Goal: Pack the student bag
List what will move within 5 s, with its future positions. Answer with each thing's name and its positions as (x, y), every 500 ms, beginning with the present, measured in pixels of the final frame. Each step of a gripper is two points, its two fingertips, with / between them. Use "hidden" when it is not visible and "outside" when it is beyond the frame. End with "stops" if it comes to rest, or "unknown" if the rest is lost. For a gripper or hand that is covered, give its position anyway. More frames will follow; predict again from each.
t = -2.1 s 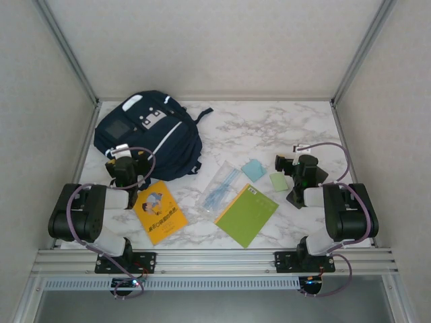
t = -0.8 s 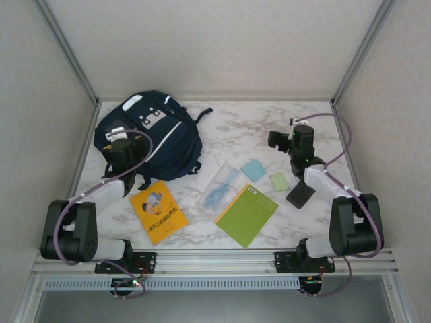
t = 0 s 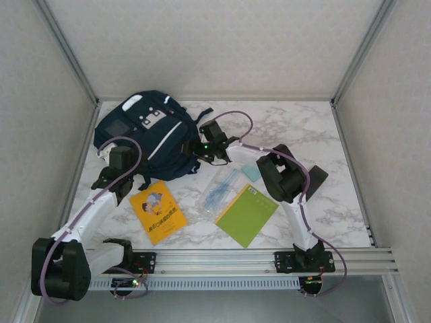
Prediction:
navy backpack: (149, 136) (172, 134) (189, 131) (194, 134) (198, 134) (203, 134) (209, 133) (215, 132) (212, 131) (209, 128) (208, 126)
robot's left gripper: (112, 172)/(132, 156) (120, 174)/(137, 157) (148, 172)/(159, 153) (158, 154)/(168, 136) (164, 127)/(176, 111) (153, 133)/(171, 120) (173, 172)/(191, 158) (169, 142)/(186, 129) (167, 127)/(188, 120) (220, 155)/(233, 155) (224, 143)/(234, 144)
robot's right gripper: (185, 150)/(196, 154) (217, 141)/(219, 141) (237, 138)/(239, 139) (233, 151)/(235, 152) (207, 165)/(221, 170) (241, 119)/(258, 123) (243, 121)/(244, 121) (252, 134)/(252, 134) (241, 138)/(242, 138) (237, 132)/(237, 132) (237, 131)/(237, 131)

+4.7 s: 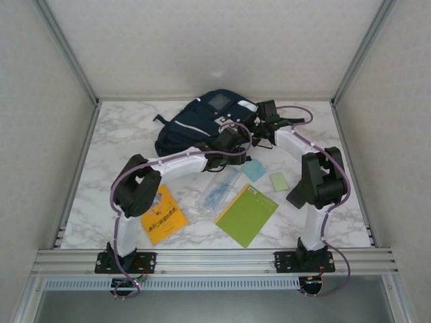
navy backpack: (208, 127) (208, 126) (208, 125) (209, 126) (209, 126) (214, 128) (222, 129) (222, 129) (226, 129) (220, 129) (215, 129)
robot's left gripper: (226, 152)/(239, 153) (225, 142)/(229, 142) (224, 148)/(224, 148) (207, 152)/(207, 152) (207, 148)/(208, 148) (205, 159)/(206, 159) (216, 164)/(217, 164) (219, 166)/(219, 166) (196, 165)/(196, 165) (206, 171)/(206, 171) (235, 160)/(235, 160)
robot's right gripper: (237, 132)/(237, 132) (237, 131)/(237, 131) (237, 131)/(237, 131) (240, 130)/(240, 130) (242, 127)/(242, 127) (248, 128)/(249, 129) (247, 137)/(259, 152) (226, 152)/(226, 152) (235, 150)/(236, 150) (238, 144)/(241, 146) (245, 135)/(257, 144)

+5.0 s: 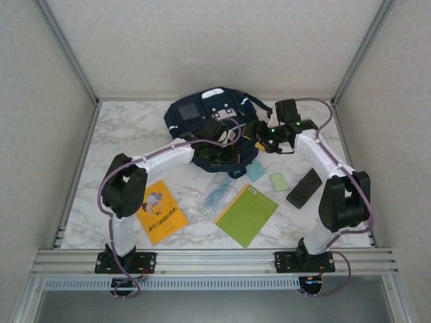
robot's left gripper: (235, 160)/(235, 160) (234, 165)/(234, 164) (213, 170)/(213, 170) (187, 166)/(187, 166) (204, 162)/(204, 162) (220, 160)/(220, 160) (213, 165)/(213, 165) (186, 162)/(186, 162) (188, 162)/(188, 162) (193, 161)/(193, 161) (194, 162)/(194, 162)
robot's right gripper: (245, 136)/(256, 145) (242, 152)/(242, 152) (239, 154)/(239, 154) (242, 153)/(242, 153) (240, 138)/(253, 144) (240, 150)/(249, 162) (238, 158)/(238, 158) (235, 161)/(236, 162) (232, 155)/(243, 162) (250, 156)/(264, 164) (250, 165)/(250, 165)

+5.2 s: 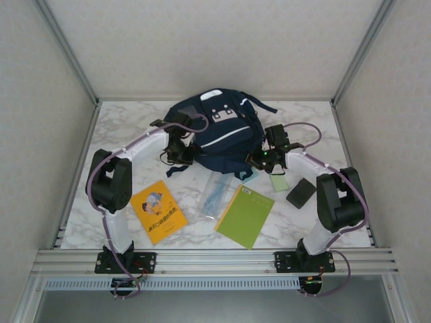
navy backpack: (216, 129) (216, 127) (210, 127) (204, 127) stops
green notebook with yellow spine: (244, 217) (244, 217) (244, 217) (244, 217) (244, 217) (244, 217) (244, 217) (243, 216) (241, 216) (238, 215) (238, 205)
robot's left gripper: (185, 163)/(185, 163) (169, 146)/(169, 146) (147, 142)/(164, 140) (161, 152)/(181, 145) (193, 169)/(212, 167) (220, 195)/(232, 198) (221, 200)/(230, 203) stops
robot's right gripper: (250, 162)/(251, 162) (248, 159)/(249, 159) (236, 157)/(237, 157) (210, 154)/(218, 159) (242, 175)/(261, 181) (260, 214)/(274, 222) (263, 218)/(272, 224) (263, 218)/(271, 223) (259, 216)/(267, 220) (254, 213)/(259, 216) (253, 213)/(256, 214)

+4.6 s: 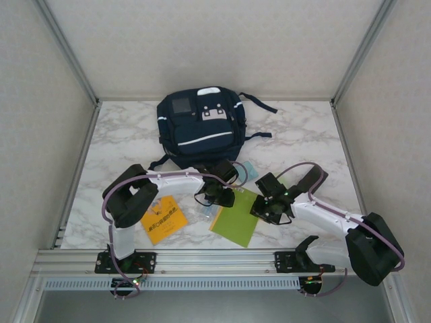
green notebook with yellow spine: (238, 215) (238, 202) (238, 189) (233, 178) (228, 168) (223, 155) (218, 136) (213, 117) (219, 111) (259, 115) (285, 124)
small teal wallet: (246, 172) hidden hidden hidden hidden (246, 164) stops
robot's left gripper: (221, 201)/(227, 202) (220, 201)/(227, 202) (208, 183)/(225, 183) (195, 158)/(209, 152) (210, 156)/(216, 154) (208, 151)/(208, 151) (202, 111)/(202, 111) (196, 110)/(196, 110) (190, 116)/(194, 110) (189, 117)/(207, 115) (215, 127)/(231, 135)
robot's right gripper: (254, 213)/(259, 215) (254, 213)/(255, 214) (247, 189)/(247, 189) (239, 167)/(239, 167) (235, 155)/(235, 155) (239, 152)/(242, 152) (223, 139)/(237, 152) (210, 123)/(215, 139) (218, 122)/(218, 122) (259, 126)/(259, 126) (287, 135)/(288, 135)

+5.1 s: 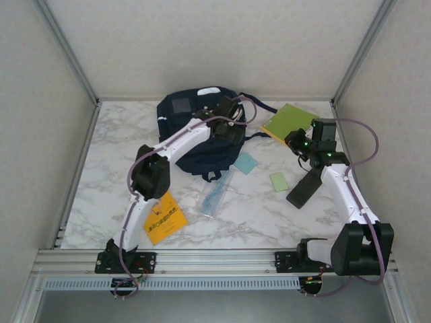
navy backpack: (202, 129) (203, 130) (204, 131) (202, 130) (201, 130) (201, 131) (201, 133) (201, 134) (203, 135) (208, 137) (208, 136)
green notebook with yellow spine: (290, 126) (289, 128) (288, 130) (289, 127) (284, 127) (260, 135) (234, 135) (214, 126) (213, 125) (220, 126) (221, 124)
robot's left gripper: (219, 128)/(234, 135) (215, 133)/(232, 141) (216, 140)/(235, 147) (227, 144)/(227, 144) (221, 123)/(221, 123) (220, 108)/(220, 108) (217, 97)/(218, 97) (218, 96)/(218, 96) (217, 95)/(217, 95) (220, 93)/(220, 93) (223, 99)/(223, 99)
robot's right gripper: (289, 138)/(289, 138) (288, 141)/(289, 142) (289, 142)/(289, 142) (288, 141)/(288, 141) (287, 140)/(288, 141) (265, 143)/(265, 143) (233, 146)/(234, 146) (206, 127)/(207, 127) (208, 125)/(218, 144) (218, 138)/(235, 150) (222, 154)/(228, 155)

